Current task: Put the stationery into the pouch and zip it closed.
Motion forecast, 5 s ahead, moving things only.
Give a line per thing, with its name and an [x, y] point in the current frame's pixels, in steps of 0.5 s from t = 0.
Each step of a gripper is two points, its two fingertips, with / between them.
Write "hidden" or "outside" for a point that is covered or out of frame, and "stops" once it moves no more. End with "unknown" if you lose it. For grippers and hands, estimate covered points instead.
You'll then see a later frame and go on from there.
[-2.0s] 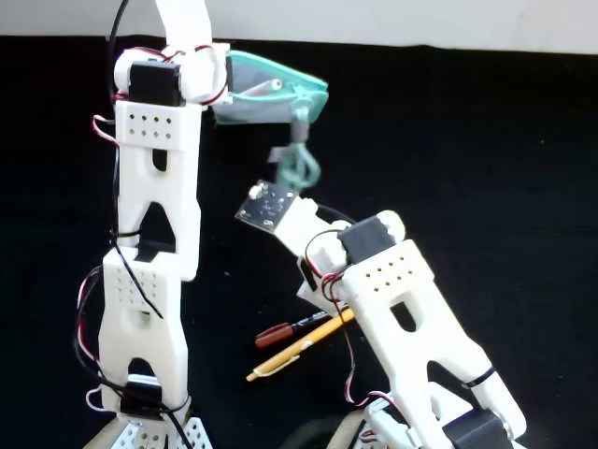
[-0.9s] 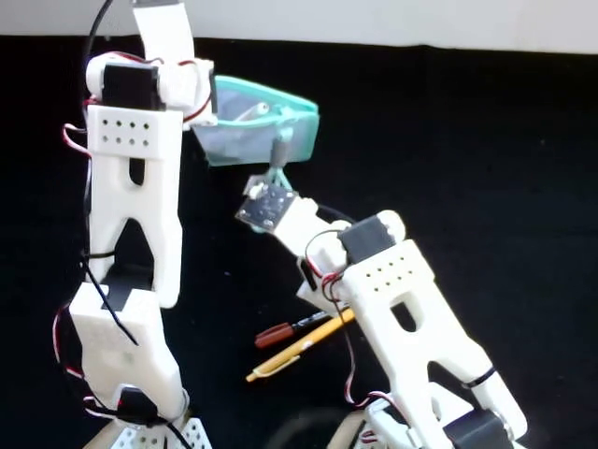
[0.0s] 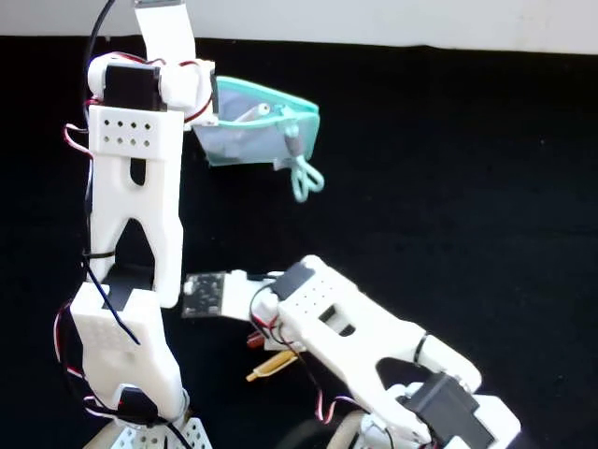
red and black marker: [306, 320] [306, 320] [305, 296] [323, 241] [324, 152] [283, 58] [251, 36] [246, 59] [242, 93] [238, 98] [234, 104]
left gripper: [196, 112]/[196, 122] [192, 111]/[192, 121] [192, 111]/[192, 121] [192, 111]/[192, 121] [192, 111]/[192, 121] [192, 110]/[192, 120] [192, 109]/[192, 118] [191, 107]/[191, 117] [186, 106]/[186, 115] [190, 102]/[190, 111] [194, 98]/[194, 107]
right gripper: [301, 306]/[297, 332] [293, 320]/[296, 330] [293, 289]/[291, 300] [323, 228]/[313, 234] [331, 130]/[319, 131] [300, 27]/[282, 23] [265, 7]/[247, 8] [257, 35]/[239, 35] [265, 88]/[246, 85] [316, 112]/[296, 108] [367, 135]/[346, 131]

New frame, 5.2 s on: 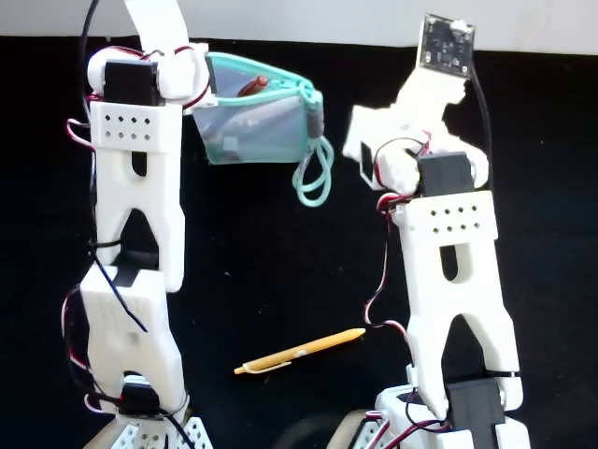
translucent teal zip pouch: [255, 109] [293, 111] [315, 113] [310, 110] [301, 106] [293, 102] [291, 101] stops
red and black marker: [233, 106] [272, 110] [296, 114] [292, 111] [282, 105] [274, 101] [273, 99] stops
yellow pen: [300, 352] [300, 352] [300, 352] [300, 352] [300, 352] [300, 353] [300, 357] [300, 361] [306, 358] [335, 268] [336, 120]
white pen: [256, 123] [294, 123] [316, 125] [313, 121] [307, 114] [302, 108] [301, 107] stops
left gripper: [195, 96]/[195, 106] [233, 100]/[233, 110] [257, 103]/[256, 112] [252, 100]/[251, 110] [242, 96]/[241, 105] [233, 92]/[233, 102] [231, 92]/[231, 101] stops
right gripper: [388, 145]/[366, 140] [402, 160]/[384, 157] [426, 170]/[410, 167] [415, 209]/[399, 212] [372, 268]/[357, 283] [336, 318]/[322, 343] [323, 334]/[314, 353] [310, 349]/[307, 364] [306, 352]/[303, 364] [336, 257]/[325, 263] [346, 115]/[330, 113]

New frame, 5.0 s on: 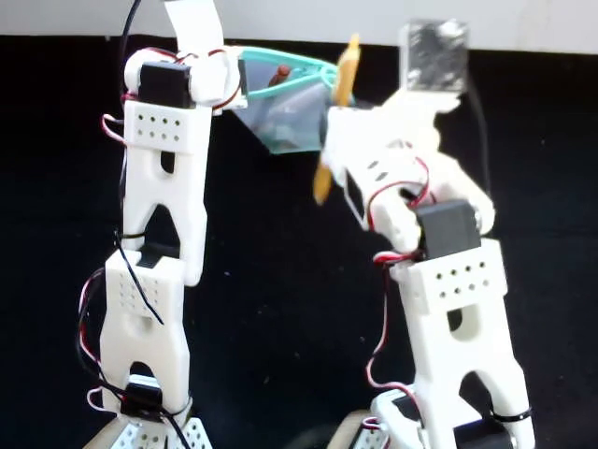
translucent teal zip pouch: [289, 99] [291, 100] [293, 101] [289, 100] [282, 100] [275, 99] [292, 97] [297, 120] stops
red and black marker: [271, 97] [273, 99] [275, 100] hidden hidden [259, 97] [278, 97] [283, 119] stops
yellow pen: [336, 120] [308, 62] [282, 19] [263, 41] [252, 71] [243, 103] [261, 96] [268, 120] stops
white pen: [298, 106] [300, 107] [302, 108] hidden hidden [282, 113] [298, 111] [304, 135] stops
left gripper: [228, 91]/[228, 100] [232, 92]/[232, 102] [234, 93]/[234, 103] [231, 92]/[231, 101] [224, 90]/[224, 99] [218, 88]/[217, 97] [238, 86]/[236, 95] [245, 104]/[243, 113] stops
right gripper: [346, 115]/[330, 113] [320, 53]/[304, 50] [295, 8]/[279, 6] [272, 35]/[254, 35] [309, 60]/[290, 61] [361, 85]/[341, 85] [426, 149]/[409, 148] [425, 161]/[408, 160] [428, 150]/[406, 147] [405, 148]/[377, 148] [372, 154]/[338, 160]

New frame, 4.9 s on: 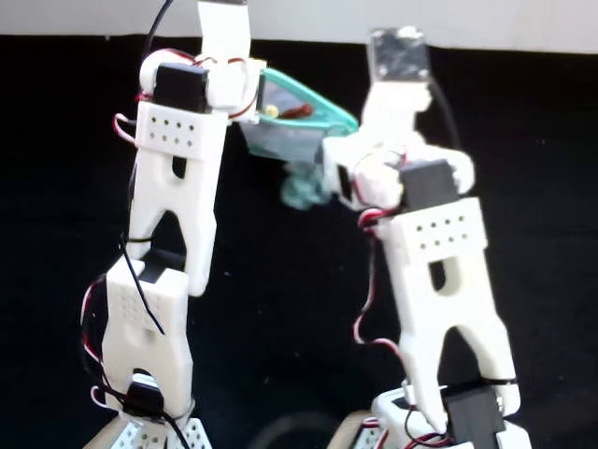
translucent teal zip pouch: [296, 121] [296, 121] [296, 121] [296, 121] [296, 121] [297, 121] [299, 122] [301, 122] [302, 123] [305, 127] [309, 132]
red and black marker: [283, 120] [283, 120] [283, 120] [283, 120] [283, 120] [284, 120] [286, 120] [288, 121] [291, 121] [295, 126] [299, 131]
yellow pen: [266, 123] [266, 123] [266, 123] [266, 123] [266, 123] [267, 123] [269, 123] [272, 123] [275, 123] [275, 128] [275, 134]
white pen: [304, 136] [304, 136] [304, 136] [304, 136] [304, 136] [305, 136] [306, 136] [308, 136] [309, 137] [312, 142] [315, 148]
left gripper: [244, 105]/[242, 114] [244, 105]/[242, 114] [244, 105]/[242, 114] [244, 105]/[242, 114] [244, 105]/[242, 114] [246, 105]/[244, 114] [247, 105]/[245, 114] [248, 105]/[247, 115] [250, 106]/[248, 115] [253, 109]/[251, 119] [257, 114]/[255, 123]
right gripper: [373, 152]/[339, 158] [368, 159]/[335, 166] [363, 166]/[330, 174] [358, 172]/[325, 181] [338, 180]/[326, 185] [364, 175]/[354, 179] [392, 163]/[381, 162] [405, 161]/[394, 158] [418, 159]/[408, 155] [429, 160]/[416, 155] [439, 163]/[424, 155]

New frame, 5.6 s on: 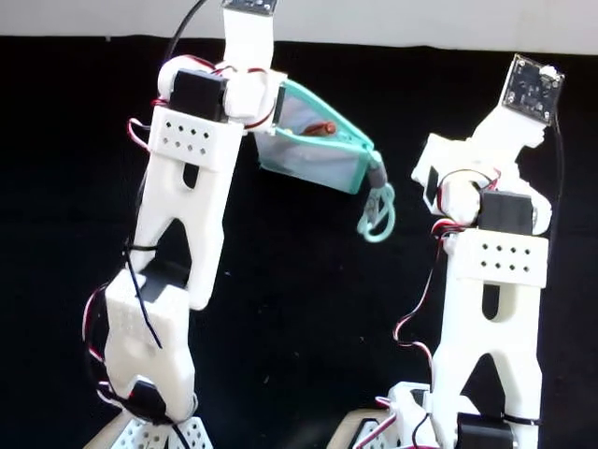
translucent teal zip pouch: [313, 138] [318, 138] [323, 138] [320, 115] [330, 115] [319, 134] [309, 180] [320, 175] stops
red and black marker: [304, 137] [310, 140] [317, 143] [315, 115] [327, 115] [320, 144] [316, 187] [310, 197] stops
yellow pen: [274, 141] [278, 139] [282, 136] [284, 112] [297, 112] [298, 141] [290, 183] [300, 200] stops
white pen: [319, 155] [325, 157] [332, 159] [332, 137] [343, 132] [341, 153] [336, 199] [347, 197] stops
left gripper: [262, 119]/[259, 128] [268, 116]/[265, 126] [275, 114]/[272, 123] [271, 99]/[268, 108] [277, 98]/[274, 108] [265, 114]/[262, 124] [249, 156]/[246, 166] [264, 140]/[262, 150] [266, 131]/[263, 140] stops
right gripper: [451, 166]/[433, 155] [451, 166]/[433, 155] [451, 166]/[433, 155] [451, 166]/[433, 155] [451, 166]/[433, 155] [451, 166]/[433, 155] [451, 166]/[433, 155] [451, 166]/[433, 155] [451, 167]/[433, 157] [445, 202]/[422, 204] [435, 217]/[412, 220]

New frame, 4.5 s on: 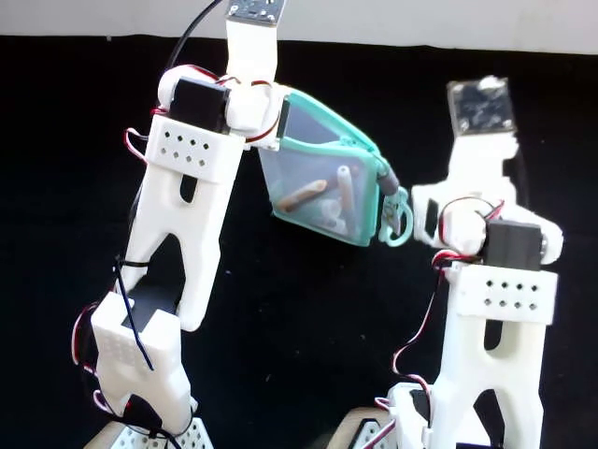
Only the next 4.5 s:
right gripper: [445, 202]/[422, 204] [435, 217]/[412, 220] [425, 222]/[402, 226] [413, 195]/[394, 199] [407, 188]/[396, 191] [427, 182]/[415, 184] [459, 181]/[444, 180] [457, 203]/[440, 201] [446, 239]/[429, 238] [454, 264]/[437, 262]

